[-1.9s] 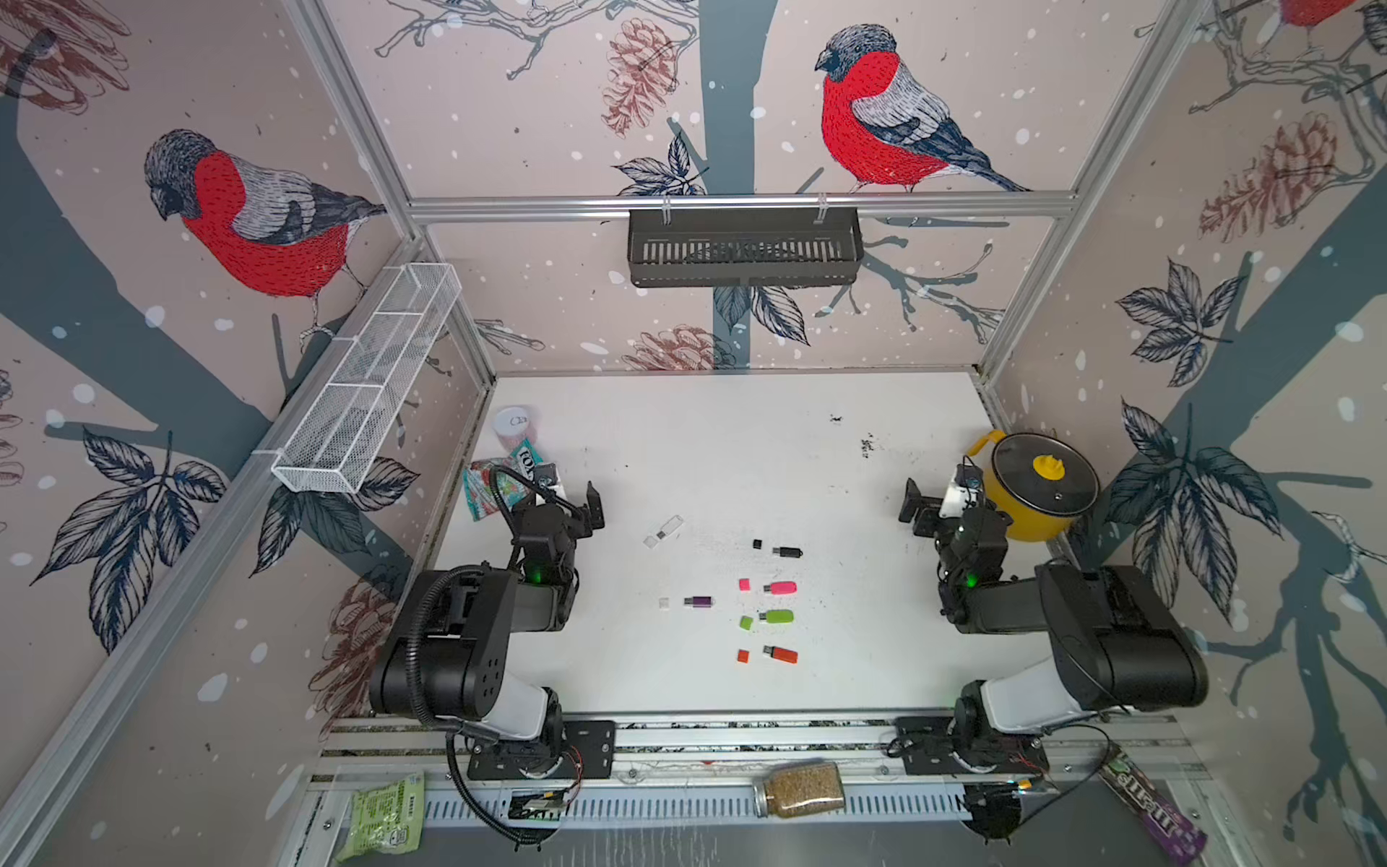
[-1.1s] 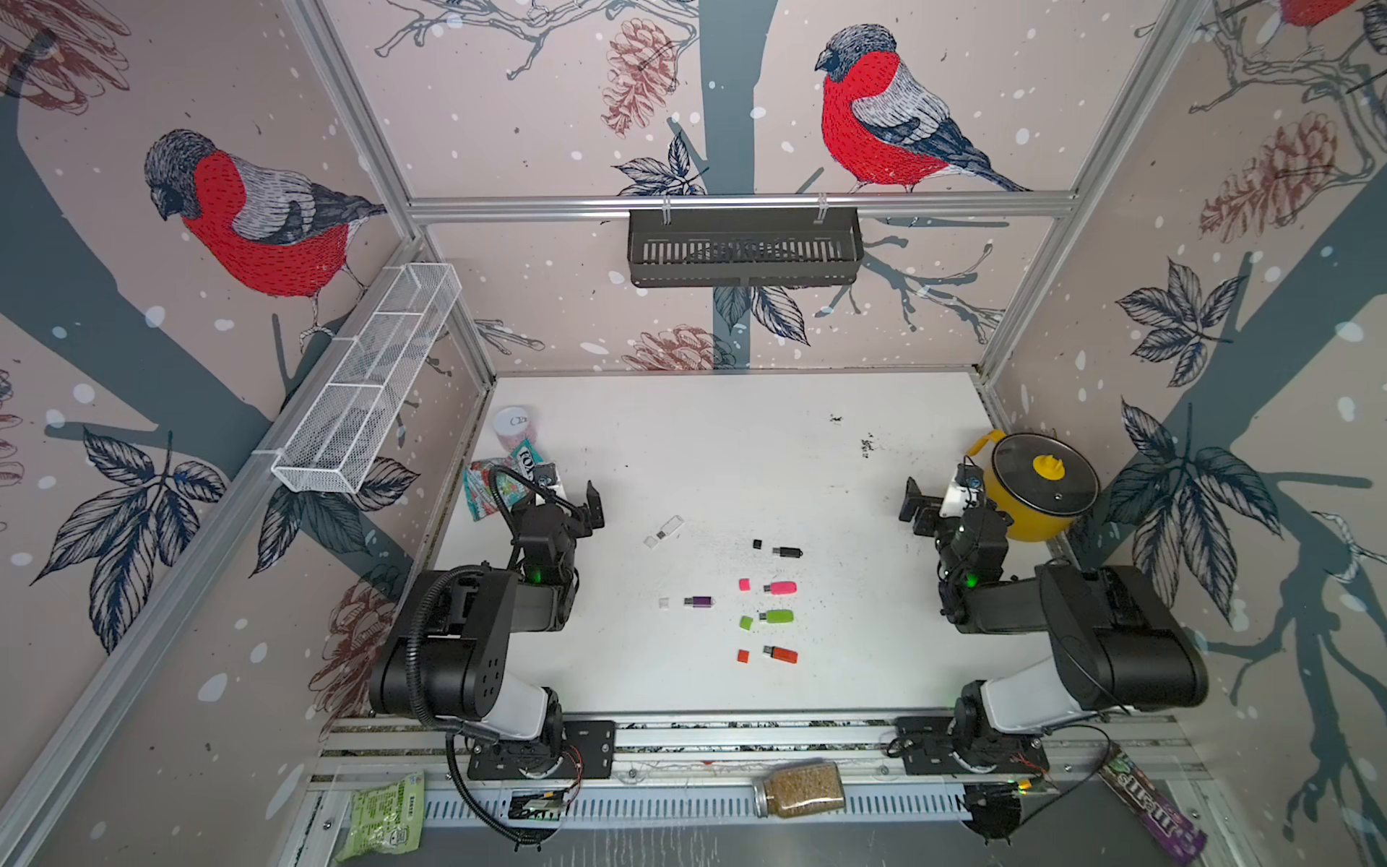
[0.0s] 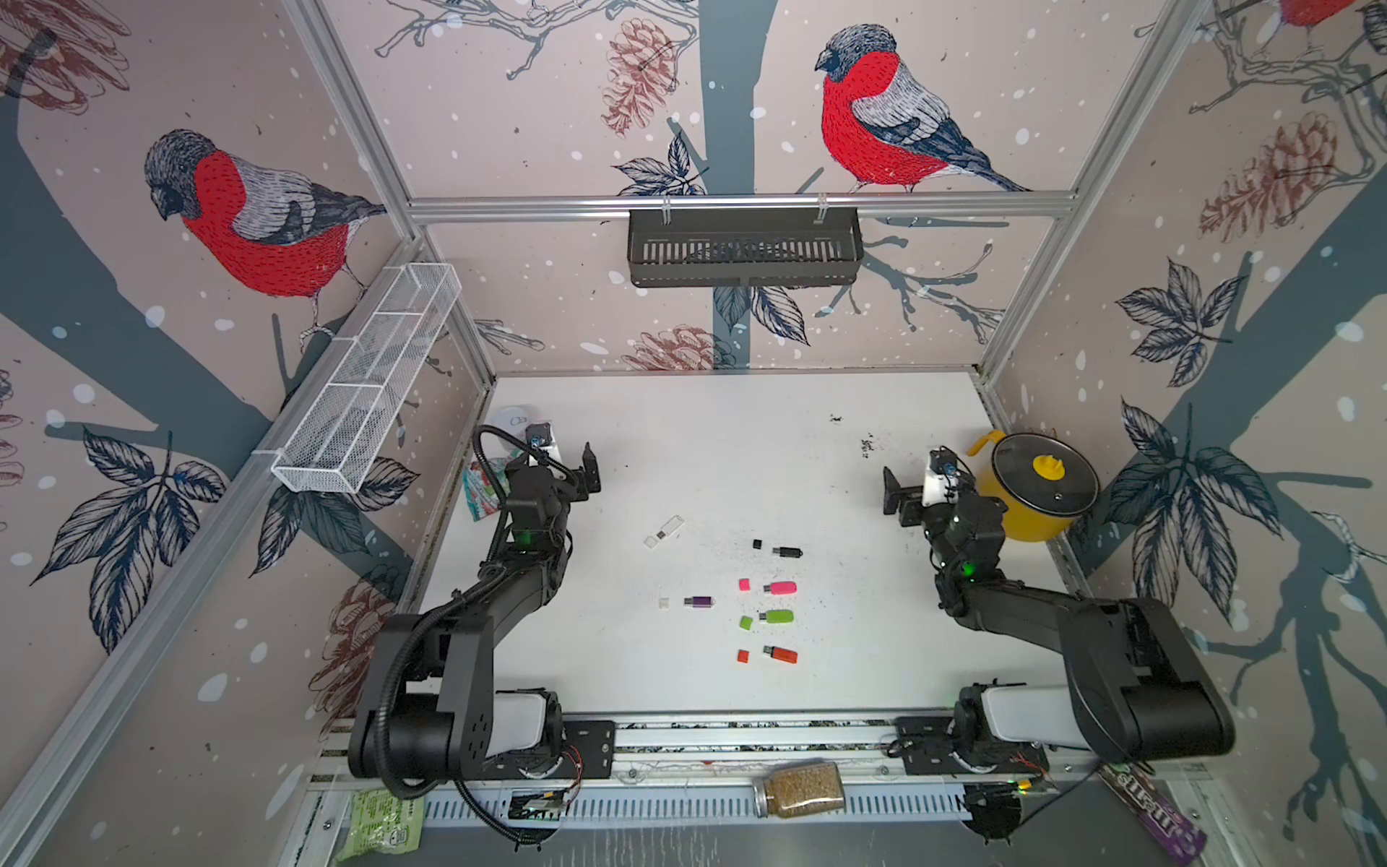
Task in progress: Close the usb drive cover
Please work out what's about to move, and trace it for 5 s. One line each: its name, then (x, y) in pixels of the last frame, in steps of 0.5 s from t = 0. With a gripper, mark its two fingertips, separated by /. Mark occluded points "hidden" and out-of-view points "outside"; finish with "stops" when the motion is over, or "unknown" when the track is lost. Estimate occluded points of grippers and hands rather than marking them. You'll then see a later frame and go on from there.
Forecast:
robot's left gripper: (534, 450)/(585, 446) (544, 470)/(591, 457) (550, 481)/(587, 461) (546, 493)/(578, 470) (549, 498)/(580, 475) stops
robot's right gripper: (888, 470)/(941, 464) (738, 528)/(750, 494) (677, 574)/(677, 548) (669, 599)/(667, 574) (668, 607)/(666, 582) stops

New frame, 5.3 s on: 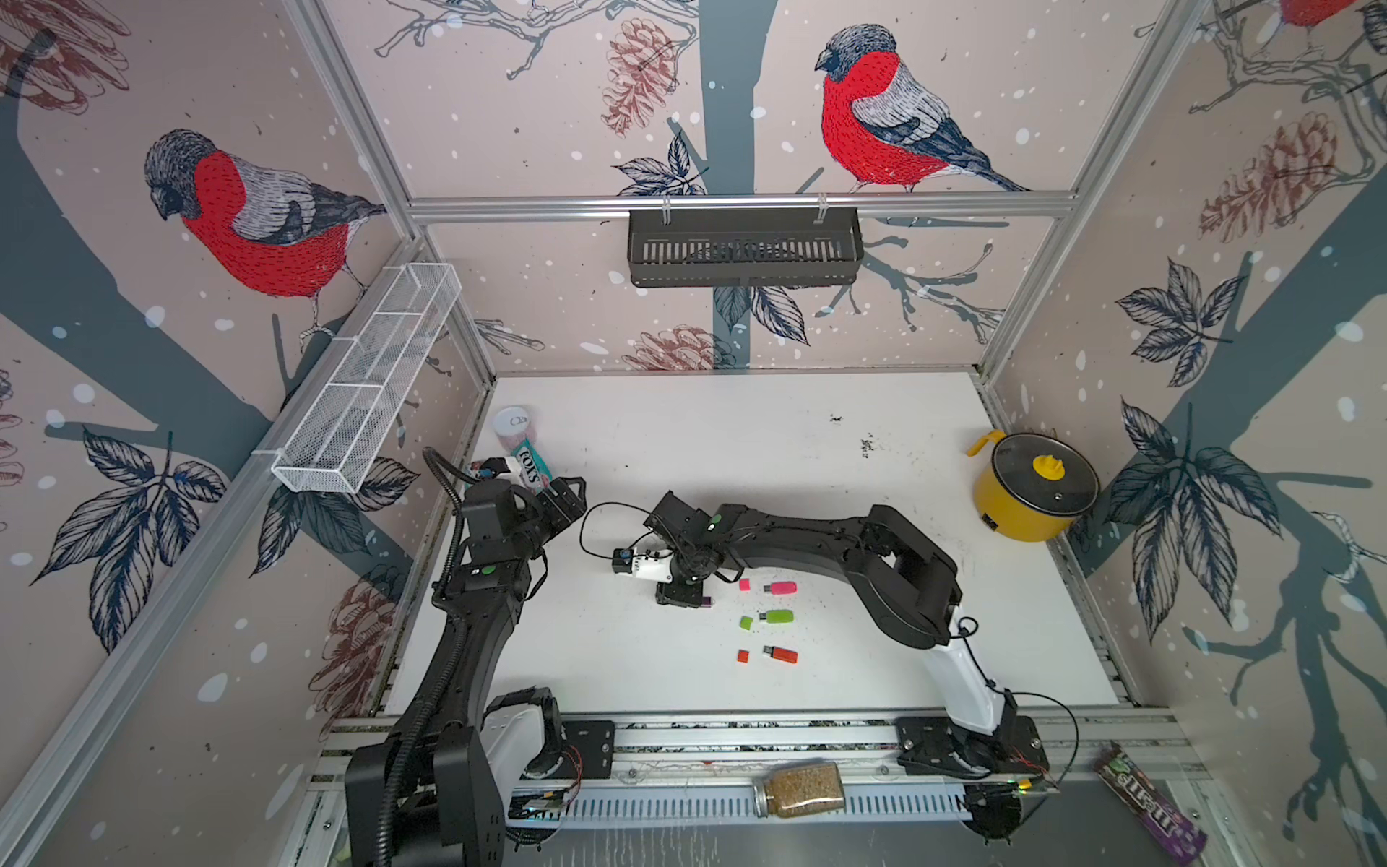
robot's left gripper: (550, 505)/(581, 481) (551, 506)/(581, 483) (554, 510)/(584, 487) (586, 540)/(606, 520) (626, 554)/(638, 541) (644, 567)/(651, 556) (656, 570)/(662, 560) (662, 570)/(666, 562) (664, 563)/(667, 557) stops
robot's right gripper: (663, 604)/(665, 587) (664, 605)/(664, 593) (671, 604)/(672, 595) (675, 584)/(676, 575) (675, 568)/(675, 559) (672, 569)/(672, 559) (668, 570)/(668, 560) (668, 571)/(668, 561) (667, 564)/(667, 555) stops

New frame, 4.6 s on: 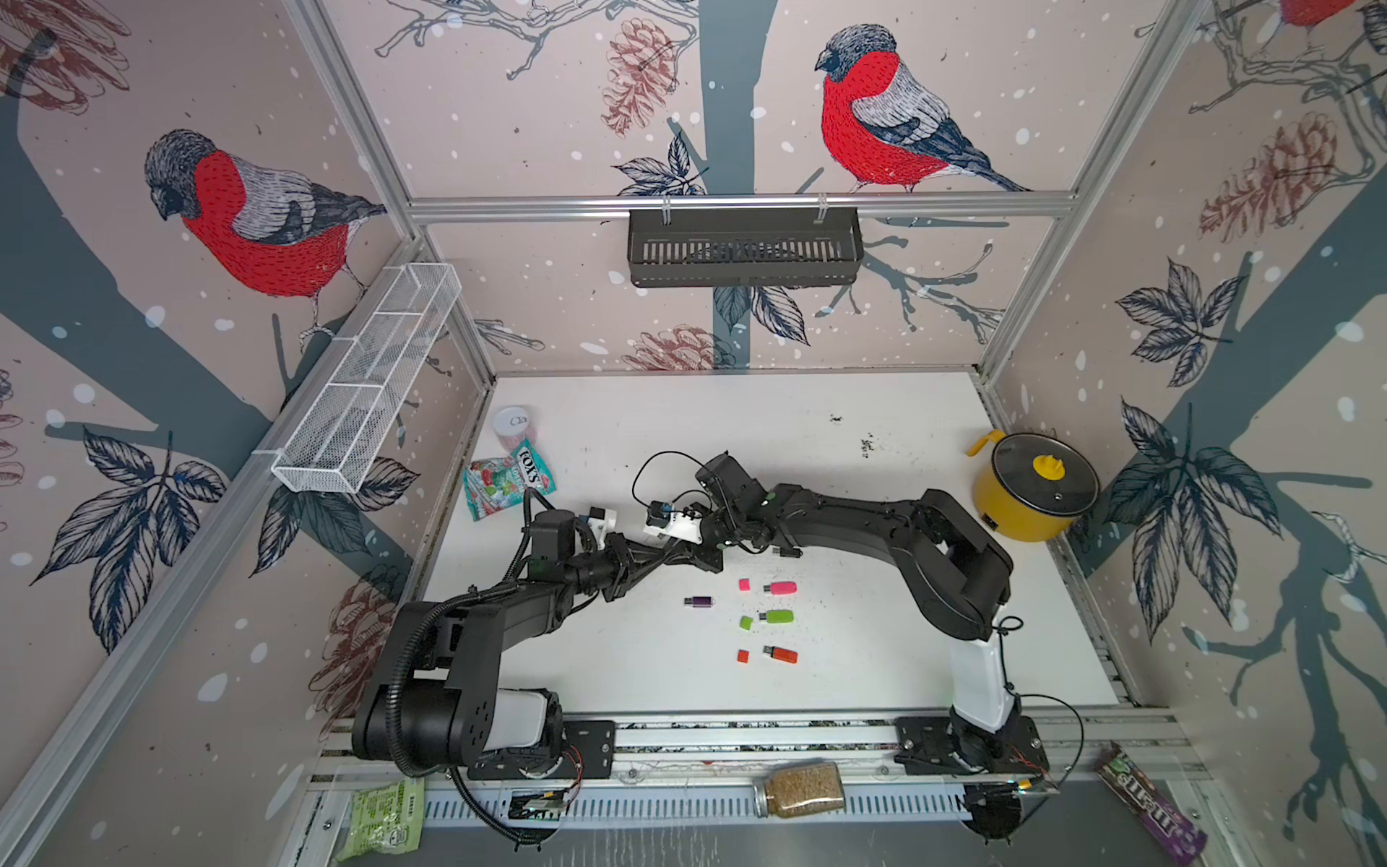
purple usb drive: (698, 600) (698, 600) (698, 600) (698, 600) (698, 600) (698, 600) (698, 600) (700, 579) (700, 560) (694, 555) (689, 555)
robot's right gripper: (664, 561)/(665, 552) (664, 559)/(665, 548) (688, 555)/(692, 522) (696, 602)/(696, 571) (700, 609)/(700, 579) (696, 606)/(695, 579) (704, 604)/(704, 582) (707, 597)/(707, 586) (703, 558)/(705, 548) (696, 561)/(697, 551) (691, 561)/(692, 551)

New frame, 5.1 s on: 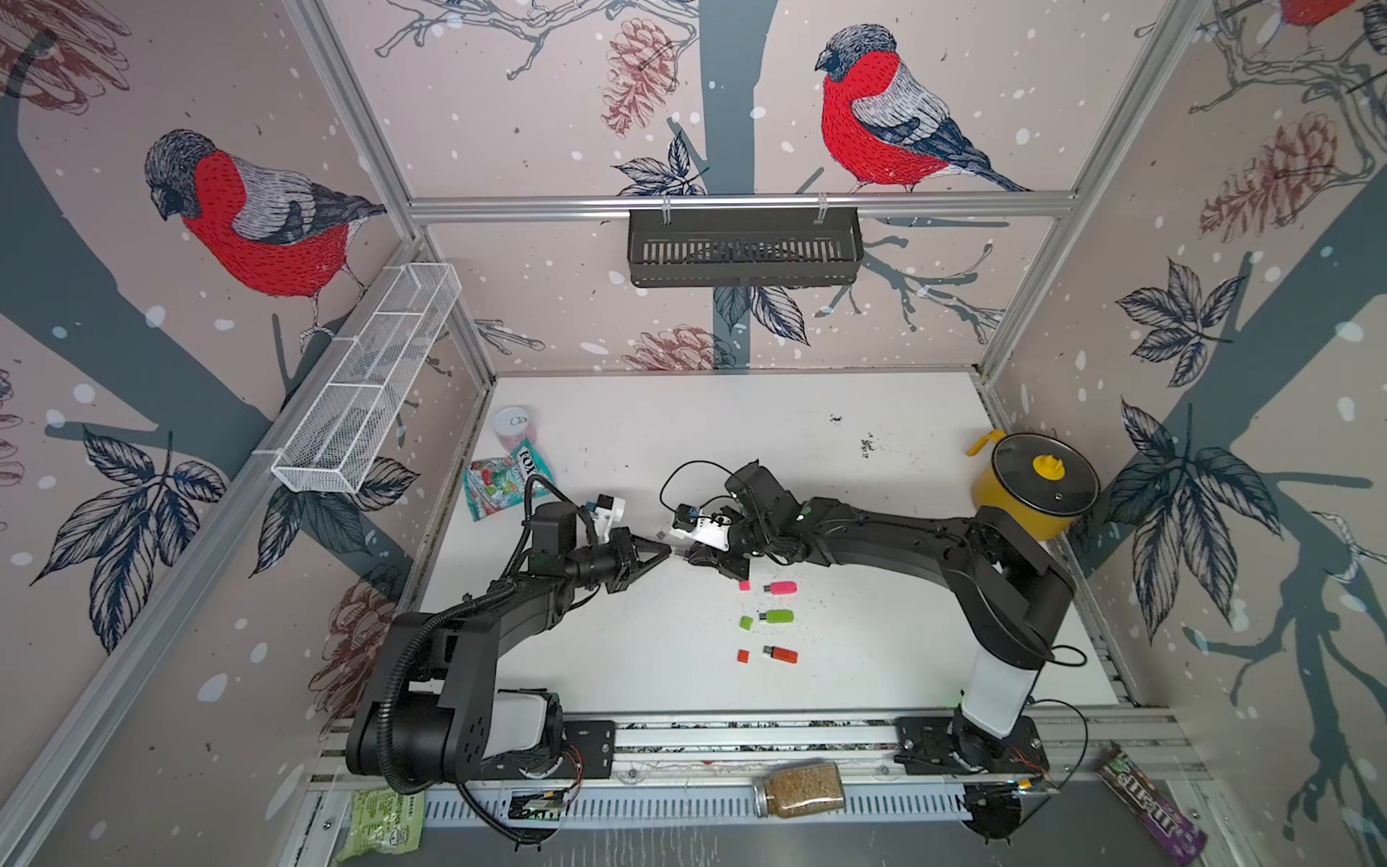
purple usb drive: (689, 555) (687, 555) (685, 555) (682, 552) (681, 551) (684, 554) (698, 557) (691, 553) (691, 551) (693, 551) (726, 533)
translucent lilac usb cap: (670, 551) (672, 551) (672, 551) (672, 549) (673, 548) (677, 550) (685, 548) (683, 548) (683, 548) (685, 546) (717, 527)
robot's left gripper: (669, 551)/(670, 550) (670, 553)/(671, 552) (670, 551)/(670, 550) (670, 550)/(671, 549) (674, 551)/(674, 550) (674, 549)/(675, 548) (679, 549)/(680, 548) (680, 546)/(681, 546) (680, 548)/(681, 547) (683, 546)/(684, 545) (677, 533)/(685, 526)
robot's right gripper: (691, 561)/(692, 551) (691, 561)/(693, 551) (688, 558)/(690, 549) (683, 556)/(685, 548) (683, 556)/(684, 547) (682, 557)/(684, 547) (699, 565)/(705, 534) (690, 562)/(694, 538) (692, 558)/(694, 548) (696, 555)/(697, 546) (726, 536)/(728, 527)

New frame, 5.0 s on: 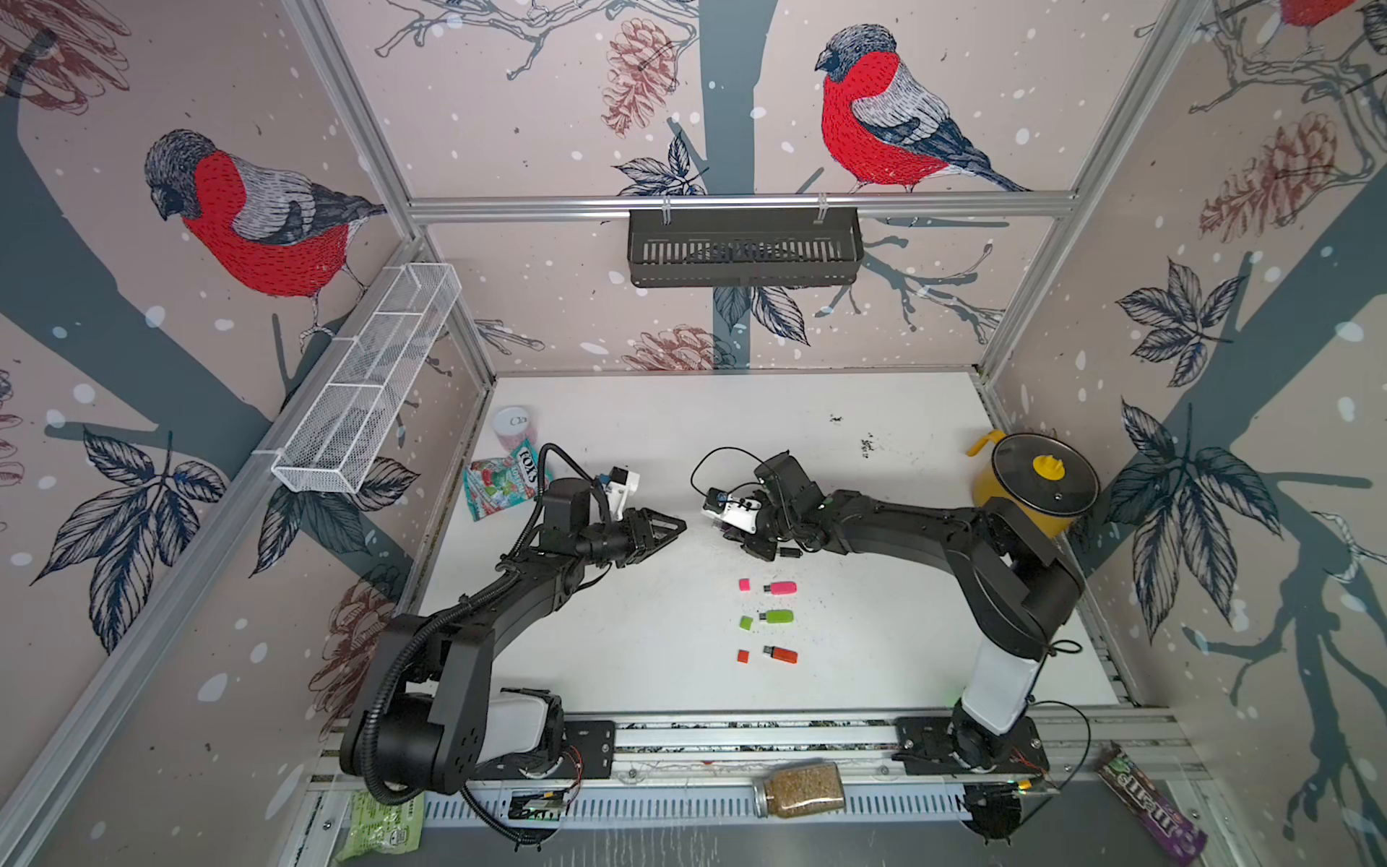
robot's left gripper: (677, 533)/(685, 526) (658, 523)/(668, 515) (652, 515)/(664, 507) (652, 512)/(664, 504) (647, 505)/(659, 496) (646, 505)/(658, 496) (643, 504)/(656, 495) (641, 507)/(654, 499) (626, 517)/(639, 506) (607, 519)/(618, 504) (591, 524)/(600, 508)
robot's right gripper: (726, 536)/(728, 527) (775, 509)/(778, 499) (792, 505)/(796, 492) (782, 499)/(794, 478) (783, 505)/(796, 486) (784, 496)/(790, 485) (778, 509)/(783, 494) (779, 512)/(787, 490) (736, 510)/(741, 482) (681, 527)/(675, 500) (658, 533)/(651, 510)

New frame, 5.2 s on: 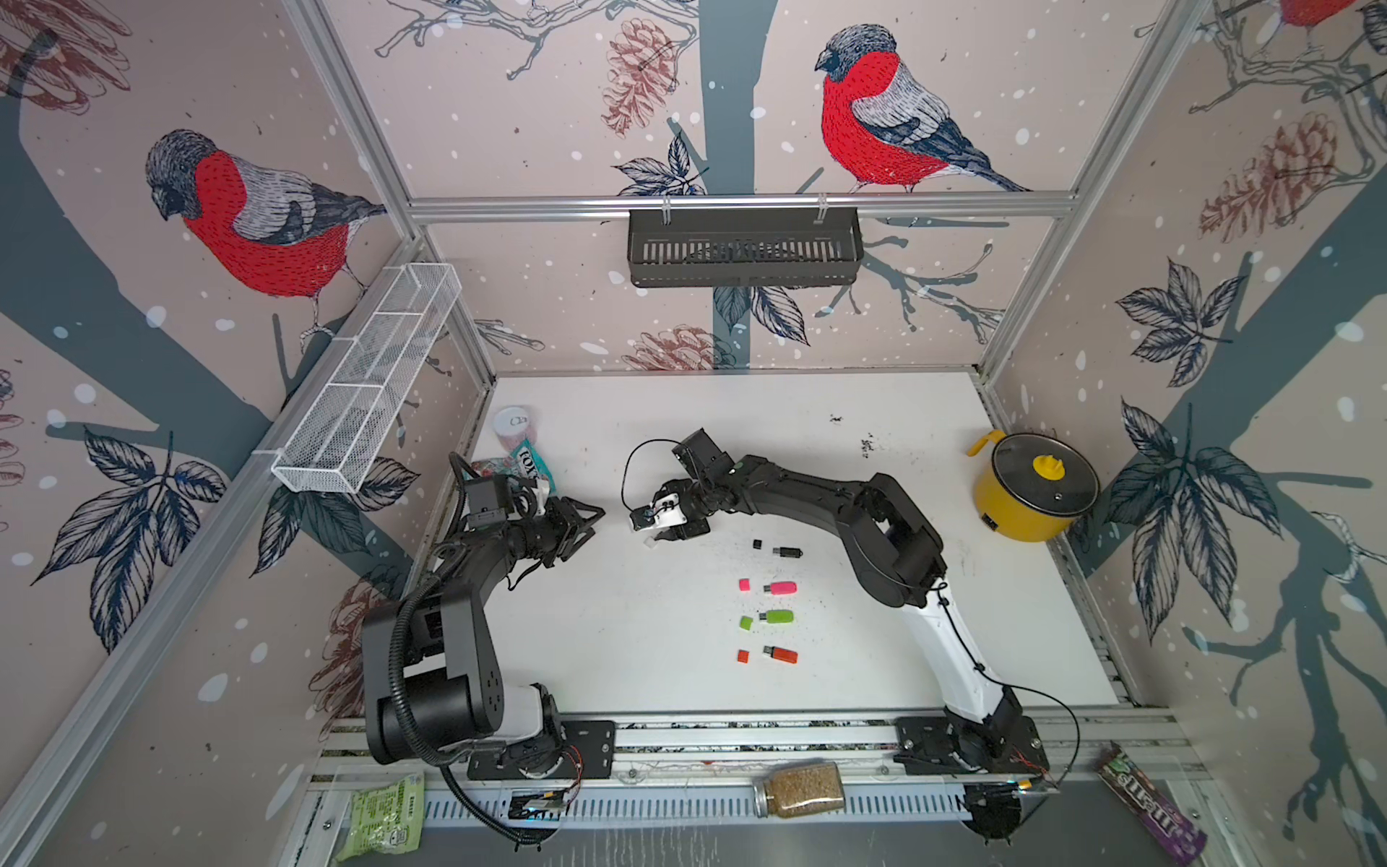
robot's left gripper: (594, 528)/(602, 512) (594, 529)/(603, 512) (594, 530)/(603, 515) (595, 533)/(604, 517) (596, 535)/(605, 520) (598, 538)/(607, 522) (600, 538)/(609, 522) (611, 546)/(621, 531) (625, 547)/(633, 535) (631, 544)/(637, 533) (635, 543)/(640, 534)
robot's right gripper: (656, 537)/(649, 515) (653, 549)/(644, 527) (653, 554)/(647, 536) (655, 562)/(649, 546) (655, 566)/(650, 551) (654, 564)/(650, 549) (655, 565)/(652, 554) (659, 560)/(658, 553) (655, 544)/(654, 536) (647, 542)/(646, 534) (644, 543)/(643, 535)

